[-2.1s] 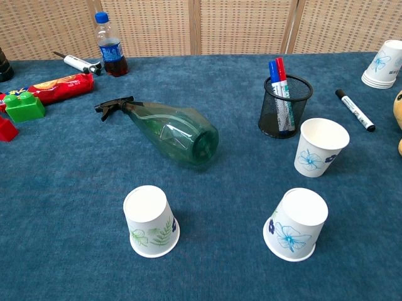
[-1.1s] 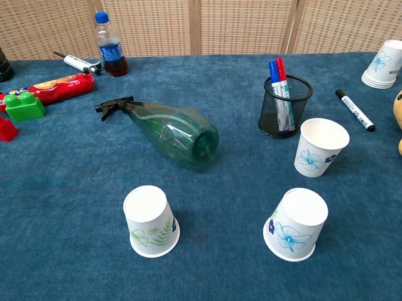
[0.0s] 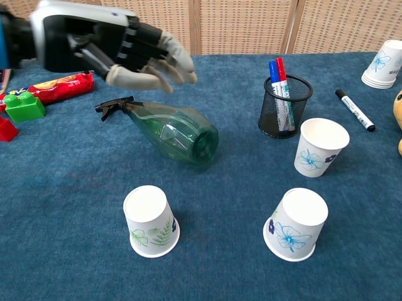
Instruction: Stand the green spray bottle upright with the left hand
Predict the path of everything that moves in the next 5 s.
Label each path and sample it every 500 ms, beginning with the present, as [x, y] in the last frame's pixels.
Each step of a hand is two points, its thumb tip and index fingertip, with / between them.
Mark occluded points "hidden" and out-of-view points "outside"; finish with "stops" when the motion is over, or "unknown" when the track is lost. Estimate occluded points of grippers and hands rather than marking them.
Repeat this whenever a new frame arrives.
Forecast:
green spray bottle: [168, 130] [168, 129] [166, 119] [162, 118] [170, 137] [170, 134] [170, 132] [170, 132] [170, 132] [170, 132] [159, 133]
black mesh pen holder with markers: [284, 107] [284, 107] [284, 107] [286, 107] [292, 107] stops
left robot hand: [157, 83]/[193, 79] [203, 115]/[228, 110] [175, 139]/[203, 134] [103, 143]/[141, 140] [46, 97]/[90, 96] [35, 45]/[73, 37] [85, 63]/[109, 41] [154, 85]/[169, 64] [192, 114]/[202, 92] [208, 133]/[214, 112] [200, 141]/[206, 122]

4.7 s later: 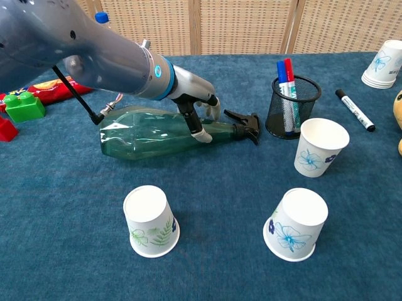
green spray bottle: [170, 132] [153, 134] [144, 121] [127, 78] [95, 59] [93, 62] [107, 78] [113, 88] [113, 93] [111, 95] [105, 96]
left robot hand: [209, 139]/[215, 119] [193, 143]/[200, 125] [187, 120]/[192, 103] [156, 40]/[157, 19] [102, 13]/[101, 5] [84, 14]/[83, 0] [93, 36]/[92, 10] [97, 52]/[95, 23] [96, 61]/[94, 32] [89, 64]/[87, 36] [68, 53]/[75, 41]

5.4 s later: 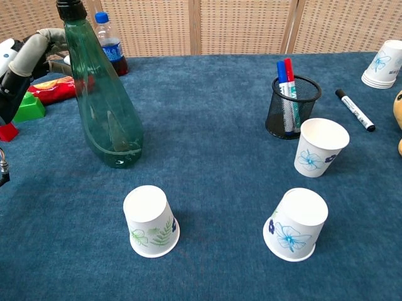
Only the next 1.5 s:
left robot hand: [43, 39]/[70, 36] [3, 26]/[45, 28] outside outside

